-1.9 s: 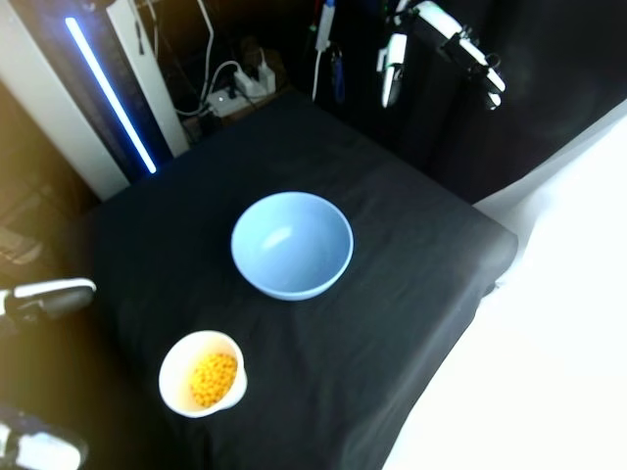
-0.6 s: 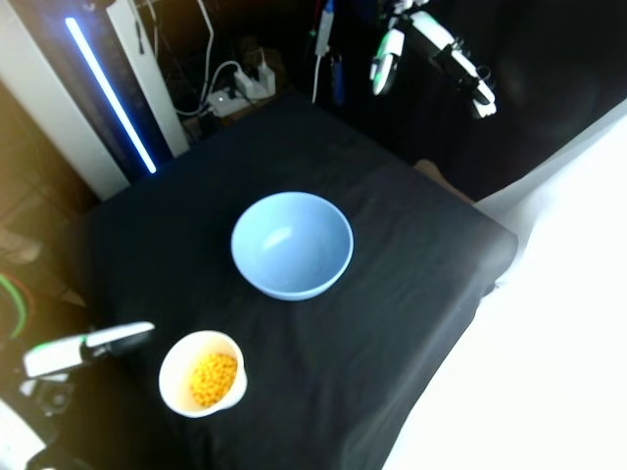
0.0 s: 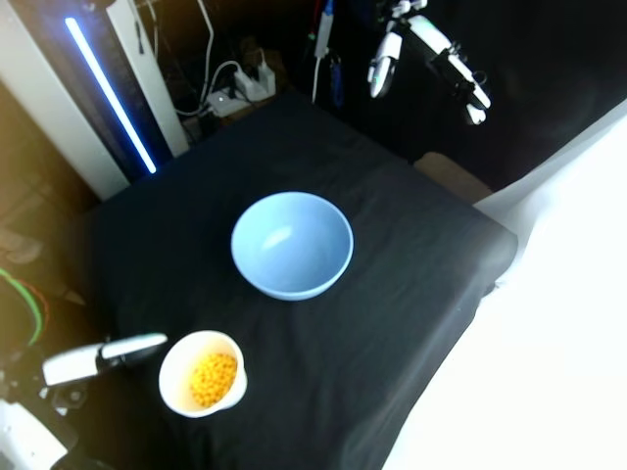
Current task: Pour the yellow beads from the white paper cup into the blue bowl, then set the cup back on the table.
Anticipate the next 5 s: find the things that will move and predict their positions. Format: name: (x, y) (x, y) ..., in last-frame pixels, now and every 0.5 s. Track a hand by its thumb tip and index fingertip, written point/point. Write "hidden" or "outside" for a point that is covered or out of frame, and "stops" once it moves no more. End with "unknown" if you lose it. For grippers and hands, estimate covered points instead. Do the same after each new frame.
left robot hand: (165, 341)/(168, 468) (178, 343)/(196, 468) (188, 336)/(215, 468) (197, 322)/(229, 468) (206, 321)/(239, 454) (214, 326)/(249, 431) (216, 328)/(250, 418) (214, 326)/(249, 408) (214, 331)/(249, 413) (208, 335)/(244, 421) (203, 331)/(244, 419)
right robot hand: (374, 96)/(488, 107) (373, 98)/(486, 109) (373, 99)/(486, 110) (373, 101)/(485, 113) (372, 103)/(483, 117) (371, 105)/(481, 120) (370, 106)/(480, 120) (370, 107)/(479, 122) stops

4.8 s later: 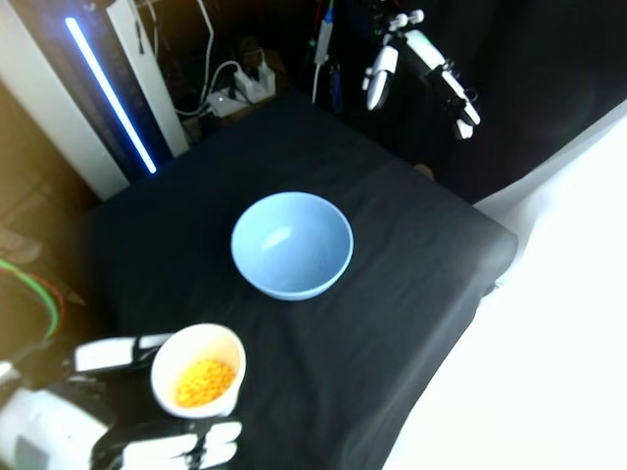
white paper cup: (199, 373) (208, 360) (217, 347) (230, 321) (244, 297) (251, 294) (259, 291) (266, 289) (268, 287) (265, 287) (264, 283)
yellow beads: (205, 384) (212, 373) (219, 362) (230, 339) (241, 318) (246, 319) (252, 321) (255, 322) (250, 324) (247, 326) (255, 311)
left robot hand: (201, 336)/(239, 426) (205, 326)/(250, 413) (210, 316)/(260, 400) (218, 295)/(274, 367) (227, 276)/(286, 334) (233, 277)/(293, 325) (240, 278)/(299, 316) (245, 277)/(307, 305) (248, 271)/(314, 288) (249, 270)/(313, 280) (246, 268)/(308, 273)
right robot hand: (370, 109)/(478, 123) (369, 110)/(475, 126) (368, 112)/(472, 130) (368, 113)/(472, 130) (368, 113)/(472, 129) (366, 112)/(470, 130) (365, 110)/(468, 131) (363, 109)/(467, 131) stops

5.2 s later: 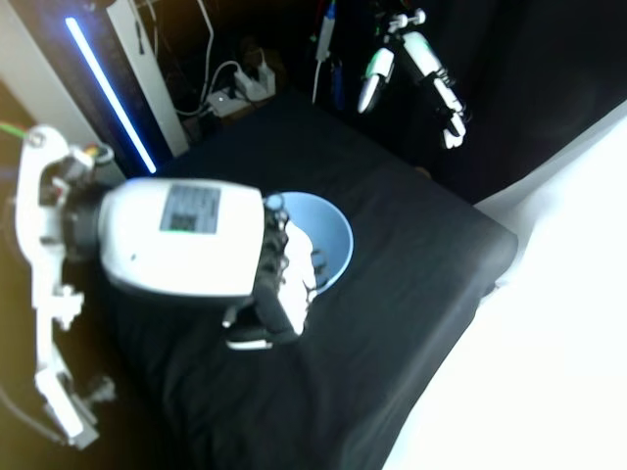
white paper cup: (265, 278) (263, 279) (266, 276) (267, 263) (243, 276) (199, 329) (175, 369) (177, 387) (177, 402) (182, 410) (181, 416)
yellow beads: (262, 296) (297, 258) stops
left robot hand: (245, 264)/(309, 266) (241, 284)/(305, 264) (240, 289)/(310, 255) (242, 277)/(312, 251) (216, 266)/(294, 302) (183, 297)/(247, 370) (176, 327)/(220, 413) (193, 344)/(219, 428) (194, 356)/(217, 441) (194, 366)/(215, 445) (192, 359)/(208, 452)
right robot hand: (361, 112)/(463, 134) (361, 113)/(462, 135) (361, 113)/(462, 138) (361, 114)/(461, 137) (363, 114)/(462, 136) (362, 113)/(461, 137) (360, 114)/(459, 139) (358, 116)/(456, 141) (357, 116)/(460, 144) stops

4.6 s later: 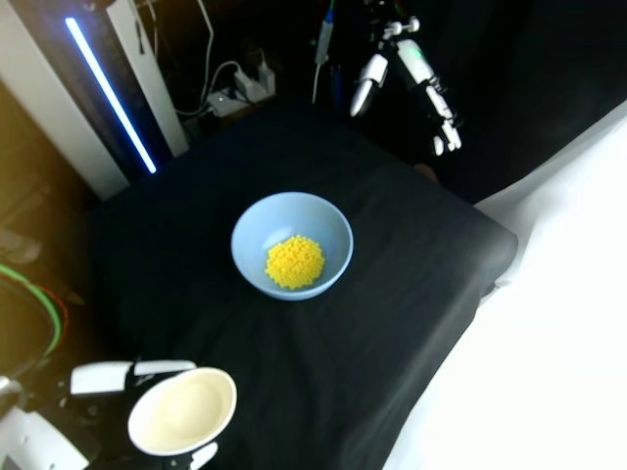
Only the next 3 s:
white paper cup: (184, 411) (180, 417) (176, 424) (171, 430) (181, 416) (190, 402) (198, 391)
left robot hand: (194, 367)/(215, 446) (192, 357)/(207, 454) (189, 347)/(199, 462) (187, 337)/(191, 468) (185, 328)/(200, 468) (183, 320)/(209, 468) (181, 313)/(216, 468)

